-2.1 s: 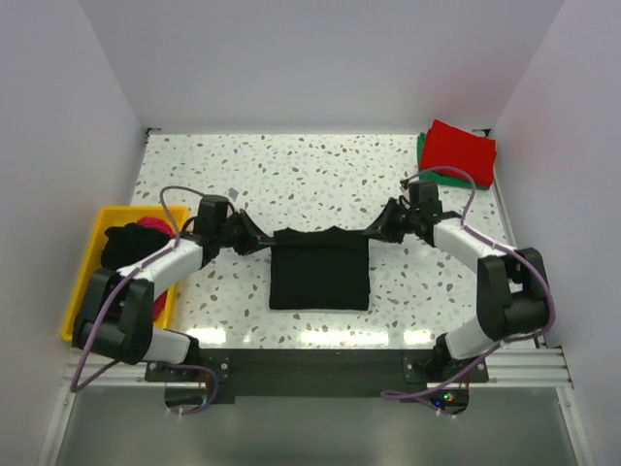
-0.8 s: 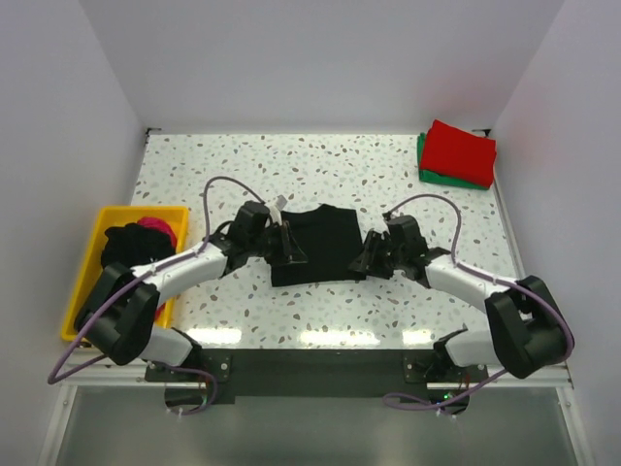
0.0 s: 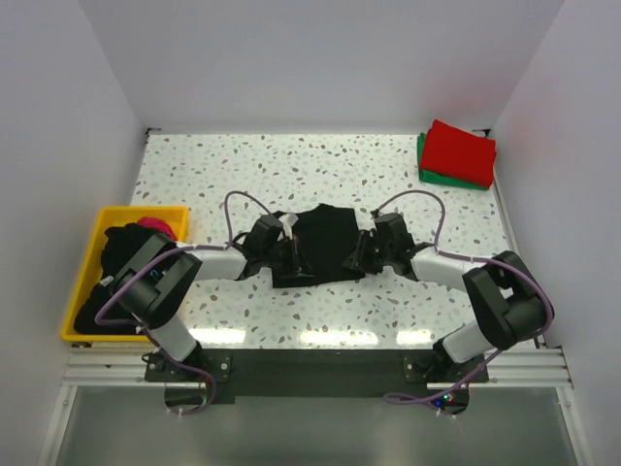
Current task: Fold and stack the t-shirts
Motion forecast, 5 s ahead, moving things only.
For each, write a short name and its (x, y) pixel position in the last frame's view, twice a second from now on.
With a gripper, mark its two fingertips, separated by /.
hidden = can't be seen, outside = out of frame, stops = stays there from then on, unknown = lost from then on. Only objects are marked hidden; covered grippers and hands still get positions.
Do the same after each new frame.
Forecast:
black t-shirt: (316, 246) (316, 246) (316, 248) (316, 251) (314, 251) (321, 245) (342, 223) (366, 191) (385, 161) (415, 151) (434, 141)
robot's left gripper: (313, 274)/(313, 274) (316, 267)/(316, 267) (340, 271)/(340, 271) (335, 275)/(335, 275) (302, 239)/(302, 239) (276, 239)/(276, 239) (269, 241)/(269, 241) (269, 245)/(269, 245) (269, 248)/(269, 248) (270, 255)/(270, 255) (270, 258)/(270, 258)
robot's right gripper: (342, 265)/(349, 268) (350, 250)/(363, 253) (352, 227)/(368, 233) (337, 242)/(354, 244) (343, 244)/(343, 244) (352, 240)/(353, 240) (372, 204)/(373, 204) (389, 162)/(390, 162) (412, 130)/(413, 130) (437, 118)/(438, 118) (453, 90)/(454, 90)

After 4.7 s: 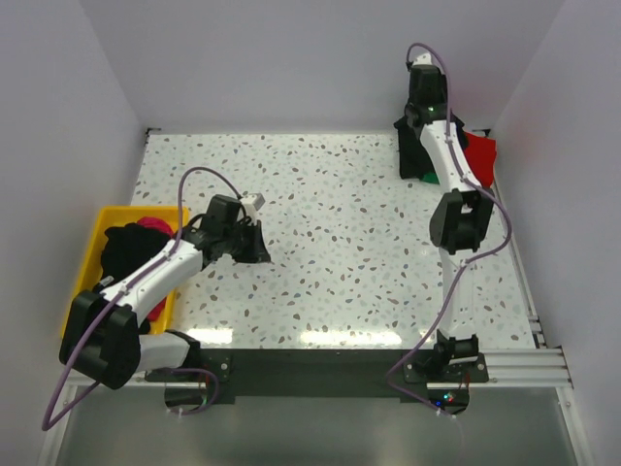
black t-shirt: (431, 147) (437, 135) (447, 141) (457, 149) stops
robot's left gripper: (270, 258)/(270, 258) (271, 258)/(271, 258) (271, 258)/(271, 258) (272, 262)/(272, 262) (268, 258)/(268, 258) (256, 247)/(256, 247) (249, 241)/(250, 241) (241, 235)/(242, 235) stops
robot's right gripper: (445, 106)/(445, 106) (455, 90)/(456, 90) (471, 102)/(472, 102) (456, 132)/(486, 126) (401, 130)/(435, 130) (376, 189)/(410, 191) (375, 212)/(407, 212) (378, 222)/(411, 220) (376, 228)/(408, 226) (378, 230)/(410, 227) (380, 236)/(412, 234)

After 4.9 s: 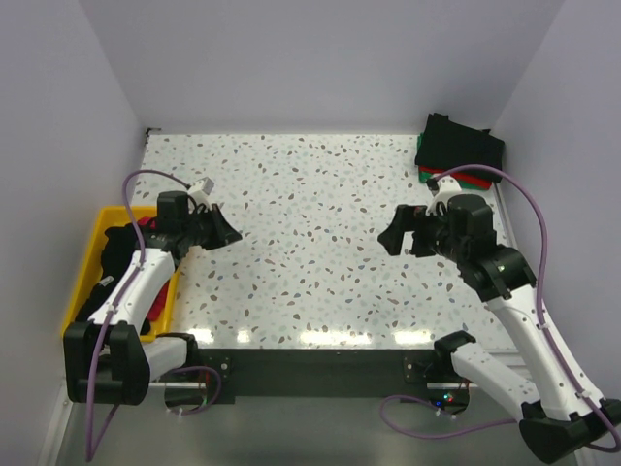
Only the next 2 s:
robot's left gripper: (240, 236)/(240, 236) (236, 234)/(238, 234) (232, 245)/(235, 244) (231, 242)/(234, 241) (226, 231)/(230, 230)
robot's right gripper: (380, 236)/(412, 234) (363, 229)/(394, 232) (324, 177)/(350, 181) (320, 177)/(347, 180) (343, 217)/(372, 219)

